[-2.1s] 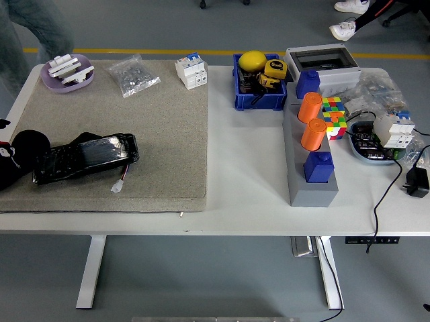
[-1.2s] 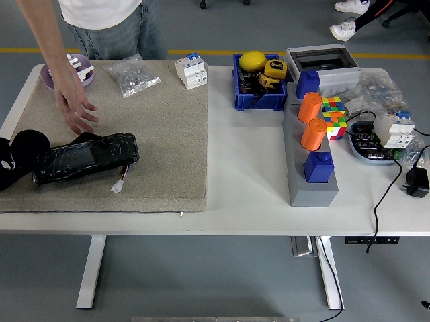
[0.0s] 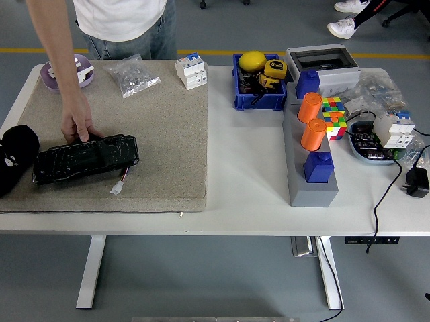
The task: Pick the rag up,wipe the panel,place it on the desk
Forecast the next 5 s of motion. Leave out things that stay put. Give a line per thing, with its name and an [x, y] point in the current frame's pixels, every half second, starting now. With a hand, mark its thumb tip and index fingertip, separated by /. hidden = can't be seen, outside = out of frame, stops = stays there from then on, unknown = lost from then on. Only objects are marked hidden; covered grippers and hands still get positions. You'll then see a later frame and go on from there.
black rag: [8, 160] [0, 144] [8, 150] [23, 159] [42, 158] [71, 156] [101, 154] [116, 156] [105, 155] [70, 156] [40, 160]
left robot hand: [6, 148]/[10, 166] outside [1, 135]/[7, 156] [18, 138]/[24, 157] [37, 137]/[42, 155] [68, 134]/[71, 154] [101, 130]/[101, 152] [119, 132]/[118, 154] [106, 131]/[106, 153] [66, 133]/[69, 154] [34, 138]/[39, 158]

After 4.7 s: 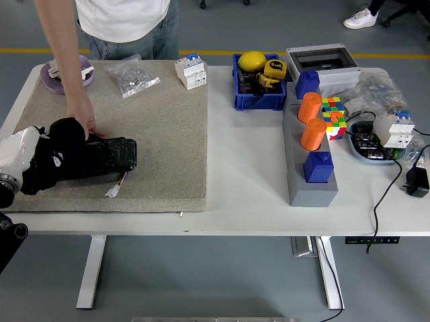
black rag: [54, 156] [30, 162] [32, 162] [57, 162] [91, 162] [107, 162] [100, 163] [71, 164] [44, 167] [30, 166] [49, 163]
left robot hand: [49, 134]/[54, 155] [24, 140]/[30, 160] [25, 139]/[31, 160] [52, 137]/[56, 159] [90, 137]/[91, 160] [109, 137]/[109, 161] [100, 138]/[101, 161] [68, 140]/[71, 163] [39, 143]/[43, 165] [24, 142]/[29, 165] [45, 139]/[49, 162]
human hand: [86, 139]/[105, 136] [87, 138]/[106, 137] [94, 137]/[107, 137] [98, 137]/[108, 137] stops

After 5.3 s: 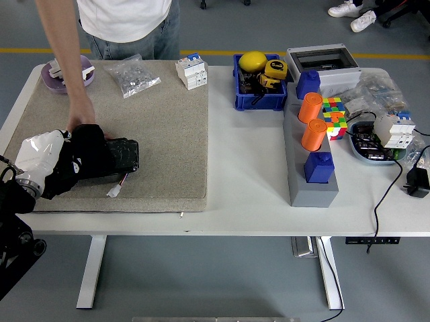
black rag: [73, 162] [108, 163] [112, 162] [97, 161] [71, 161] [47, 162] [18, 166] [3, 162] [11, 157] [14, 161] [14, 162]
left robot hand: [71, 136]/[73, 160] [109, 137]/[109, 161] [114, 137]/[113, 161] [97, 135]/[97, 160] [70, 137]/[72, 160] [44, 138]/[47, 161] [15, 142]/[18, 166] [1, 141]/[2, 163] [5, 136]/[11, 157] [8, 141]/[14, 162] [7, 141]/[12, 163]
human hand: [100, 138]/[112, 138] [100, 138]/[110, 138] [99, 138]/[110, 138] [99, 138]/[110, 138] [100, 138]/[112, 137] [100, 137]/[111, 137] [96, 128]/[105, 128] [89, 91]/[97, 97] outside outside outside

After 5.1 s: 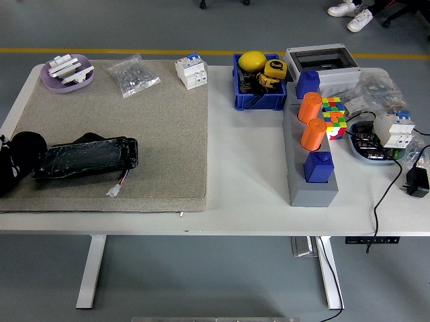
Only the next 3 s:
left robot hand: [7, 141]/[11, 163] [3, 138]/[7, 161] [9, 133]/[13, 156] [1, 136]/[2, 160] outside outside outside

